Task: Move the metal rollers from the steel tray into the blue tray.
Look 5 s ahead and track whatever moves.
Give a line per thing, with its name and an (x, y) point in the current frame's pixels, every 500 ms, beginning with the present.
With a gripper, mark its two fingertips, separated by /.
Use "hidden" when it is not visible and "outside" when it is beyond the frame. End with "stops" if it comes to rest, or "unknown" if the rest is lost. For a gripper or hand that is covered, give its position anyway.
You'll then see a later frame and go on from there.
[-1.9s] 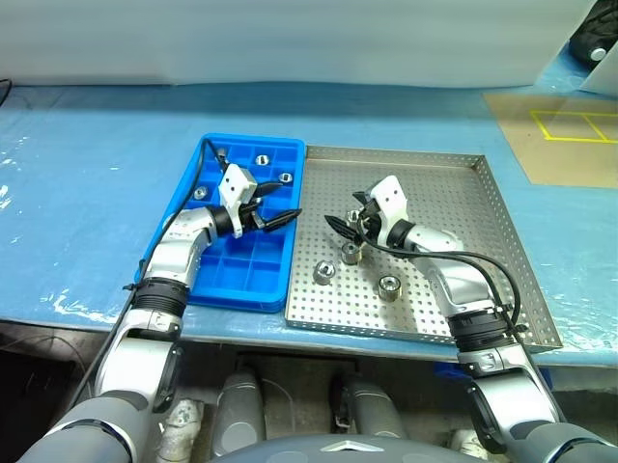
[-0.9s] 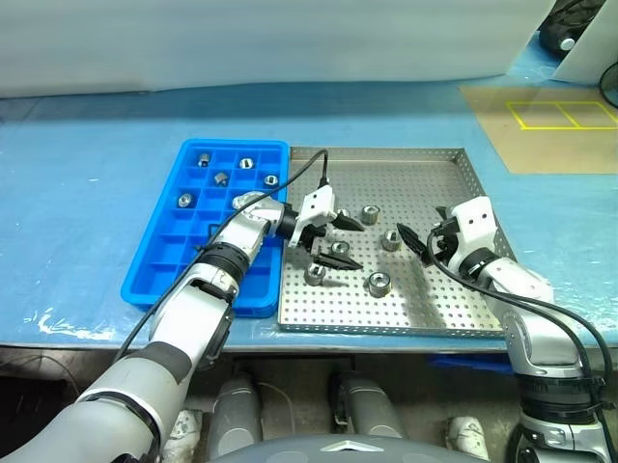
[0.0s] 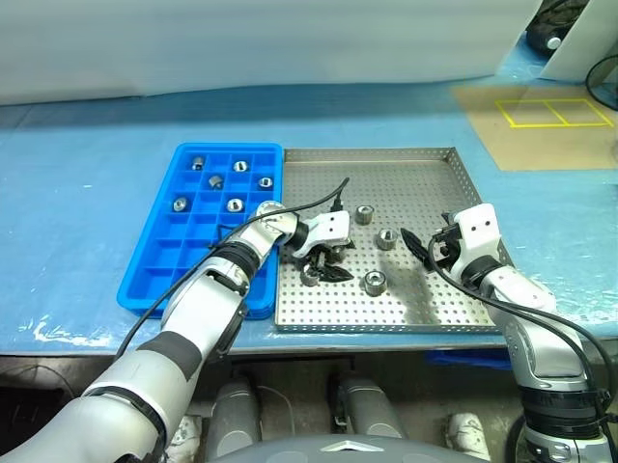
metal roller: (336, 254) (331, 249) (325, 212) (241, 205) (199, 225) (197, 234) (206, 232) (202, 234) (186, 239) (177, 246) (170, 251)
metal roller: hidden hidden (334, 218) hidden hidden hidden hidden hidden (357, 218) (348, 217) (342, 216)
metal roller: (375, 283) (375, 280) (375, 281) (397, 289) (408, 295) (409, 295) (409, 294) (402, 291) (392, 287) (385, 283) (381, 281)
metal roller: (310, 276) (309, 278) (308, 279) (329, 279) (340, 280) (342, 280) (341, 278) (335, 277) (326, 276) (320, 276) (315, 276)
metal roller: (386, 239) (385, 236) (384, 237) hidden hidden hidden hidden hidden (408, 242) (398, 239) (392, 237)
metal roller: (364, 214) (362, 212) (362, 212) hidden hidden hidden hidden hidden (386, 216) (377, 214) (370, 212)
left gripper: (355, 247)/(354, 277) (350, 243)/(350, 264) (347, 204)/(348, 225) (264, 188)/(267, 211) (218, 207)/(226, 226) (216, 206)/(230, 227) (227, 185)/(247, 212) (272, 165)/(292, 197) (343, 172)/(357, 204) (340, 189)/(354, 214) (339, 201)/(351, 223)
right gripper: (441, 213)/(401, 229) (439, 210)/(399, 226) (418, 196)/(380, 214) (321, 183)/(304, 217) (277, 189)/(264, 227) (276, 191)/(264, 229) (283, 192)/(268, 228) (323, 184)/(300, 214) (401, 177)/(367, 201) (416, 185)/(380, 205) (426, 189)/(387, 207)

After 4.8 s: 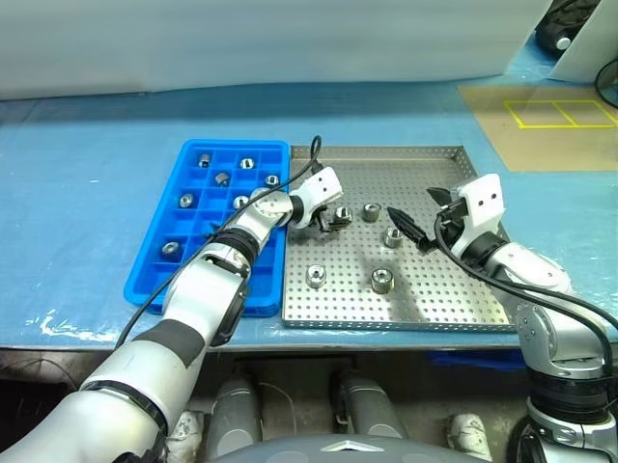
metal roller: (171, 250) (170, 252) (168, 253) hidden hidden (191, 240) (205, 233) (205, 233) (205, 233) (175, 248) (172, 250)
metal roller: (343, 216) (341, 215) (341, 211) (329, 194) (304, 182) (256, 193) (233, 199) (241, 205) (246, 209) (216, 218) (213, 220)
metal roller: (381, 281) (380, 281) (380, 281) (381, 282) (386, 285) (400, 290) (410, 294) (410, 294) (408, 292) (394, 286) (384, 283)
metal roller: (316, 276) (315, 276) (314, 277) (315, 278) (319, 280) (331, 280) (341, 280) (341, 280) (338, 279) (326, 278) (317, 277)
metal roller: (393, 237) (391, 237) (390, 236) (393, 238) (399, 241) hidden hidden hidden hidden (408, 243) (396, 238)
metal roller: (371, 212) (369, 212) (368, 212) (369, 213) (375, 215) hidden hidden hidden hidden (384, 216) (372, 213)
left gripper: (338, 199)/(352, 221) (340, 203)/(349, 225) (338, 204)/(345, 221) (326, 186)/(333, 204) (301, 173)/(308, 194) (251, 184)/(262, 203) (226, 193)/(240, 207) (237, 187)/(253, 209) (282, 181)/(297, 209) (363, 202)/(370, 236) (392, 231)/(394, 265)
right gripper: (426, 189)/(387, 207) (426, 189)/(386, 207) (425, 189)/(385, 207) (407, 180)/(370, 201) (373, 169)/(343, 195) (318, 170)/(297, 203) (290, 176)/(274, 211) (296, 178)/(280, 212) (324, 172)/(303, 203) (389, 170)/(356, 196) (421, 178)/(383, 200)

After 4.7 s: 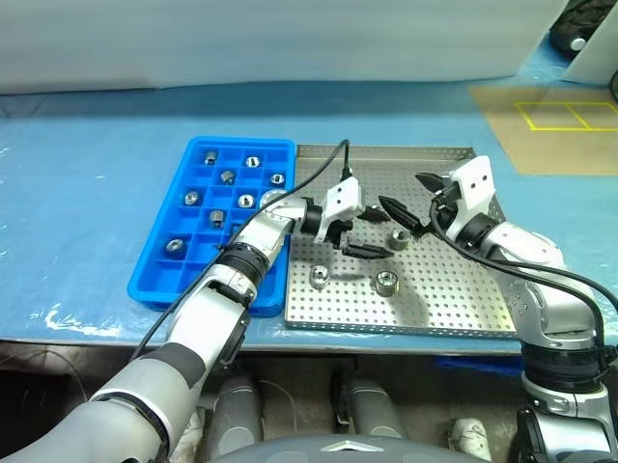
metal roller: (175, 248) (170, 252) (166, 256) (163, 258) (164, 258) (166, 257) hidden hidden hidden hidden hidden
metal roller: (216, 218) (211, 221) (207, 224) (204, 226) (204, 226) (212, 223) (240, 213) (253, 208) hidden hidden (240, 209)
metal roller: (386, 284) (382, 282) (377, 281) (372, 275) (354, 247) (315, 232) (237, 227) (222, 219) (254, 209) (268, 218) (254, 230)
metal roller: (319, 277) (315, 278) (312, 278) (310, 279) (310, 279) (316, 278) (337, 280) (345, 280) (341, 280) (337, 278) (335, 277)
metal roller: (399, 239) (394, 237) (388, 235) (385, 235) (386, 236) (387, 236) hidden hidden hidden hidden hidden
metal roller: (376, 213) (370, 212) (365, 212) (362, 211) (363, 211) (365, 211) hidden hidden hidden hidden (401, 219)
left gripper: (391, 218)/(394, 255) (392, 240)/(394, 272) (393, 262)/(394, 290) (391, 270)/(392, 293) (375, 237)/(378, 261) (339, 224)/(342, 245) (257, 215)/(264, 236) (239, 204)/(248, 224) (268, 198)/(276, 216) (285, 206)/(291, 226) (272, 219)/(278, 239)
right gripper: (415, 175)/(379, 197) (425, 181)/(386, 202) (435, 187)/(394, 206) (439, 191)/(397, 211) (419, 197)/(384, 223) (360, 223)/(342, 262) (309, 209)/(301, 249) (291, 208)/(286, 248) (304, 207)/(295, 247) (313, 208)/(303, 247) (318, 208)/(306, 247)

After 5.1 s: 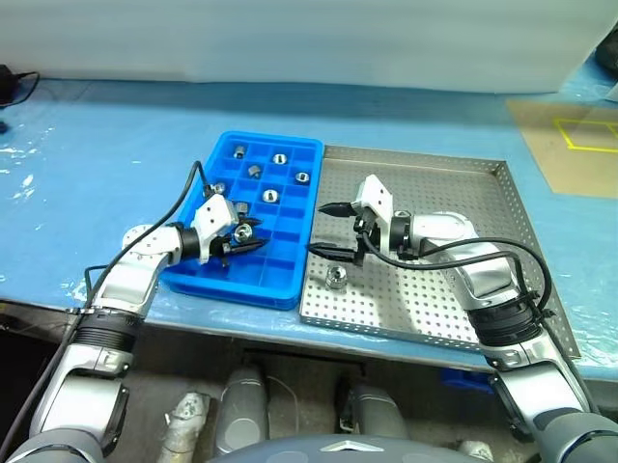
metal roller: (243, 232) (254, 236) (259, 241) (258, 242) (255, 242) (252, 242) (253, 242) (255, 242) (259, 241) (262, 240) (265, 239)
metal roller: (336, 277) (336, 277) (336, 277) (335, 276) (331, 276) (328, 275) (326, 264) (316, 234) (277, 224) (286, 206) (293, 202)
metal roller: (402, 219) (402, 219) (402, 219) hidden hidden (389, 216) (390, 216) hidden hidden hidden hidden
left gripper: (262, 222)/(268, 241) (266, 217)/(276, 239) (274, 203)/(286, 232) (288, 198)/(296, 229) (278, 212)/(286, 243) (269, 221)/(277, 252) (245, 203)/(254, 234) (217, 186)/(232, 215) (199, 199)/(215, 227) (206, 201)/(222, 230) (212, 203)/(228, 231)
right gripper: (318, 208)/(306, 247) (317, 208)/(305, 247) (329, 216)/(316, 252) (343, 232)/(328, 266) (334, 245)/(322, 279) (328, 260)/(322, 289) (328, 253)/(321, 275) (318, 224)/(311, 246) (280, 214)/(273, 236) (289, 198)/(281, 217) (297, 193)/(288, 212)

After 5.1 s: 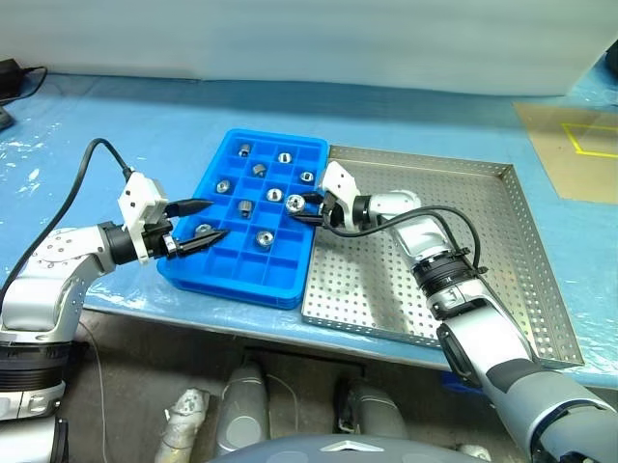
metal roller: (204, 232) (205, 232) hidden hidden hidden (176, 245) (181, 243) (189, 239) (199, 235) (209, 231) (212, 231)
metal roller: (245, 208) (246, 209) (243, 209) hidden hidden hidden (223, 215) hidden hidden hidden (252, 206)
metal roller: (265, 239) (265, 239) (258, 241) (238, 246) (238, 246) (239, 246) (243, 245) hidden hidden hidden (267, 240)
metal roller: (295, 204) (295, 220) (290, 221) (268, 222) (269, 223) (270, 223) (274, 222) (283, 220) (291, 220) (299, 219) hidden
metal roller: hidden hidden (418, 247) (394, 238) (396, 237) (384, 231) (331, 215) (287, 229) (256, 244) (226, 258) (226, 261)
metal roller: hidden hidden (396, 219) (373, 212) (374, 212) (374, 212) hidden hidden hidden (410, 224) (409, 222)
left gripper: (213, 203)/(229, 231) (228, 199)/(242, 229) (273, 198)/(285, 227) (303, 202)/(310, 231) (290, 203)/(297, 232) (267, 191)/(273, 220) (239, 186)/(248, 216) (222, 189)/(235, 217) (207, 192)/(224, 219) (192, 195)/(213, 222) (225, 195)/(242, 223)
right gripper: (298, 195)/(289, 214) (315, 185)/(299, 214) (381, 168)/(356, 192) (412, 207)/(385, 228) (409, 224)/(384, 241) (388, 223)/(369, 237) (330, 205)/(317, 227) (283, 214)/(273, 240) (249, 223)/(242, 253) (216, 232)/(211, 265) (281, 199)/(262, 233)

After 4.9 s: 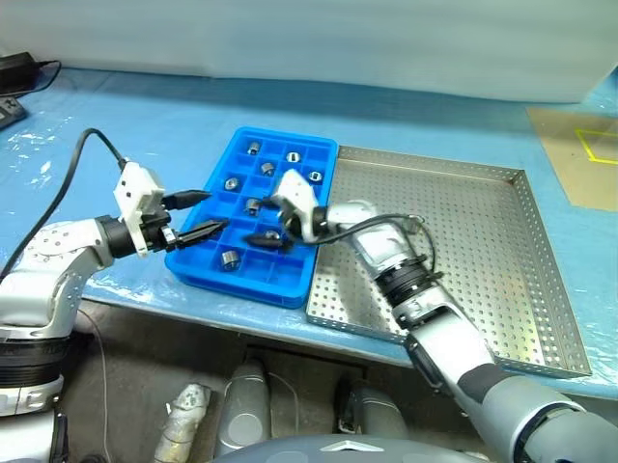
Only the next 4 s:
metal roller: (212, 231) hidden hidden hidden (179, 246) hidden (202, 235) (208, 232) hidden
metal roller: (252, 206) hidden hidden hidden hidden (229, 214) (242, 210) stops
metal roller: (271, 239) (251, 242) (243, 244) (242, 244) (240, 245) (249, 243) (262, 240) stops
metal roller: hidden (277, 221) (274, 222) (273, 222) (271, 222) (279, 221) (292, 220) stops
metal roller: (230, 259) (211, 268) (204, 272) (203, 272) (201, 273) (210, 268) (223, 263) stops
metal roller: (413, 224) (391, 217) (381, 214) (380, 213) (377, 211) (307, 219) (279, 264) (281, 276) (278, 273)
left gripper: (211, 194)/(229, 222) (281, 197)/(293, 227) (308, 202)/(315, 232) (308, 206)/(315, 236) (289, 206)/(294, 236) (257, 213)/(263, 245) (235, 229)/(245, 260) (242, 220)/(253, 250) (266, 205)/(275, 234)
right gripper: (259, 202)/(242, 238) (369, 188)/(343, 212) (394, 194)/(365, 213) (385, 205)/(365, 218) (381, 203)/(367, 215) (306, 207)/(298, 230) (274, 245)/(273, 274) (286, 234)/(285, 268) (317, 205)/(308, 236)

